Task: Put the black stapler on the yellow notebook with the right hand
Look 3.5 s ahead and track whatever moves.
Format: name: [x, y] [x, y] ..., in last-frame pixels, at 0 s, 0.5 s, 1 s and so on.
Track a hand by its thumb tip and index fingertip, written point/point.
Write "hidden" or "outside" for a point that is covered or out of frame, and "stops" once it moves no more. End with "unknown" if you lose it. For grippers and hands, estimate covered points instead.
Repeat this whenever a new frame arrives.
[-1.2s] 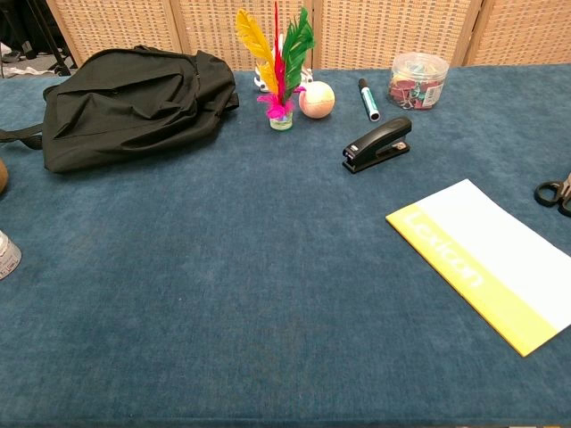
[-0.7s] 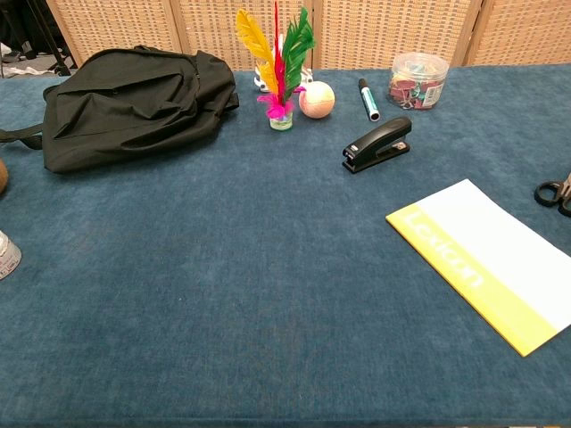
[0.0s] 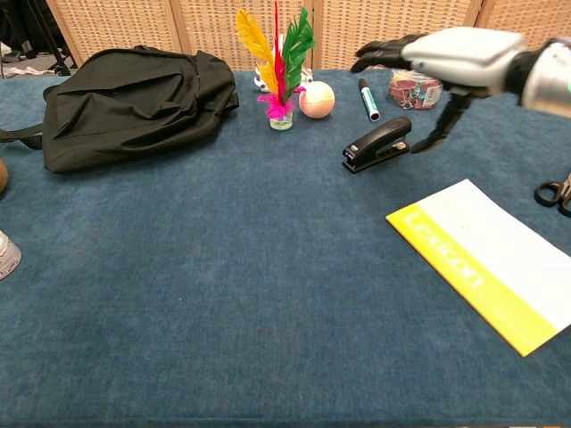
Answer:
black stapler: [377, 144] [377, 144] [375, 130] [417, 125] [479, 145] [488, 209] [476, 235] [480, 241]
five-fingered robot hand: [413, 150]/[352, 70] [398, 163]/[362, 120] [392, 145]/[371, 120] [430, 136]/[415, 115] [486, 155]/[475, 134] [496, 219]/[483, 197] [492, 242]/[463, 207] [529, 246]/[437, 152]

